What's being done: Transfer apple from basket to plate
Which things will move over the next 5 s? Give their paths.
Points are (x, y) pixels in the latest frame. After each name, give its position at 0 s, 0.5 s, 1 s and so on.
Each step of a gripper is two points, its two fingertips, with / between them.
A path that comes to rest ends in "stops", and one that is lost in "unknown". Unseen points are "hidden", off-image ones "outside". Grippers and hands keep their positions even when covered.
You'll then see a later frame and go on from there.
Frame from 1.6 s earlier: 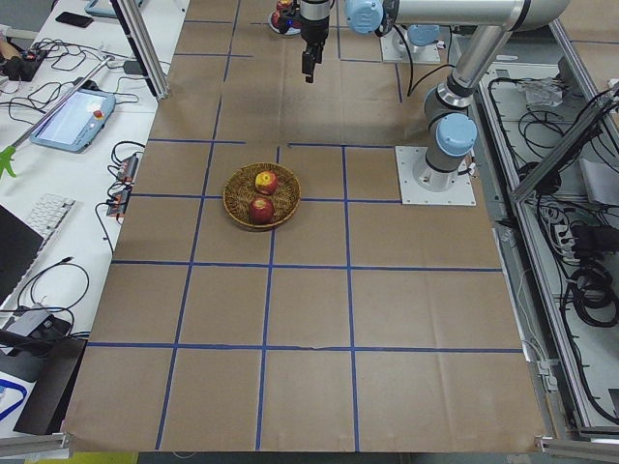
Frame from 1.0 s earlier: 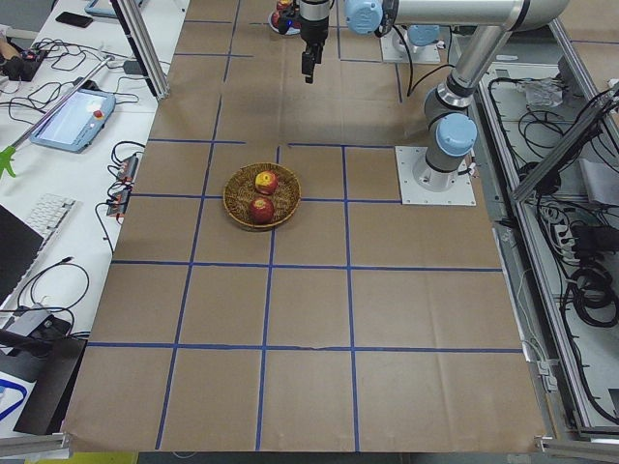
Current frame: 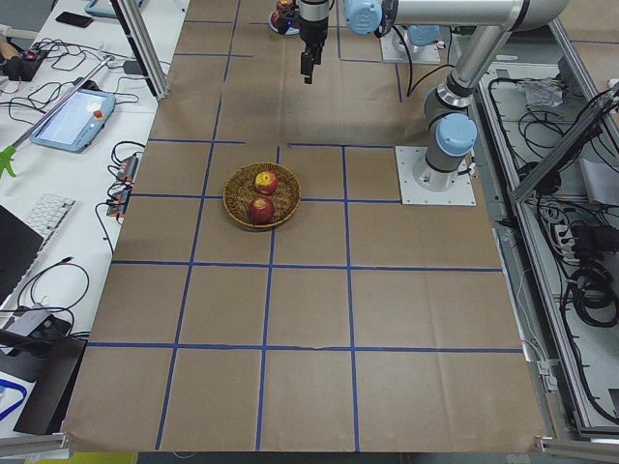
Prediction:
red-yellow apple: (266, 183) (266, 183) (266, 183) (266, 183) (266, 183) (266, 183) (266, 183) (266, 183) (266, 165) (265, 124) (267, 97)
robot's left gripper: (309, 84)/(317, 66) (306, 92)/(317, 75) (296, 131)/(308, 114) (284, 162)/(296, 144) (270, 180)/(283, 163) (262, 186)/(275, 169) (264, 192)/(277, 174) (267, 197)/(277, 181) (265, 187)/(271, 177) (263, 144)/(268, 135) (273, 104)/(275, 96)

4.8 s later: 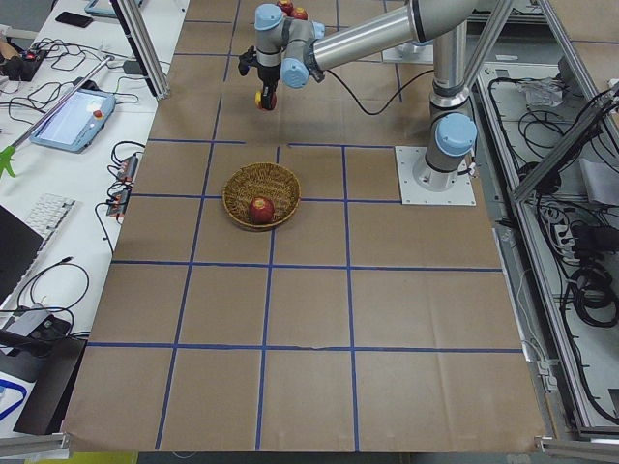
red-yellow apple: (265, 100) (271, 93) (277, 87) stops
robot's left gripper: (268, 116)/(271, 107) (278, 97)/(280, 89) (281, 97)/(284, 89) (282, 97)/(285, 90) (280, 96)/(285, 82) (281, 80)/(286, 65) (306, 65)/(310, 48) (333, 56)/(335, 39) (336, 61)/(336, 43) (337, 67)/(335, 49) (334, 69)/(331, 50)
robot's right gripper: outside outside outside outside outside outside outside (277, 23)/(279, 10) (273, 63)/(276, 49) (281, 83)/(283, 69) (278, 97)/(280, 84)

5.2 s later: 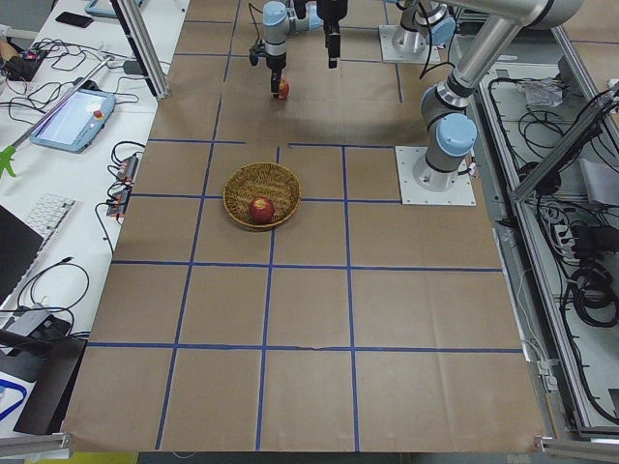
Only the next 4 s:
red-yellow apple: (280, 89) hidden hidden hidden hidden hidden (286, 6) stops
robot's left gripper: (332, 70)/(329, 51) (327, 77)/(324, 58) (327, 80)/(324, 61) (326, 82)/(325, 64) (319, 87)/(317, 68) stops
robot's right gripper: (277, 98)/(280, 85) (276, 88)/(278, 80) (277, 41)/(278, 34) (282, 3)/outside (285, 1)/outside (285, 8)/(285, 1) (285, 7)/outside outside outside

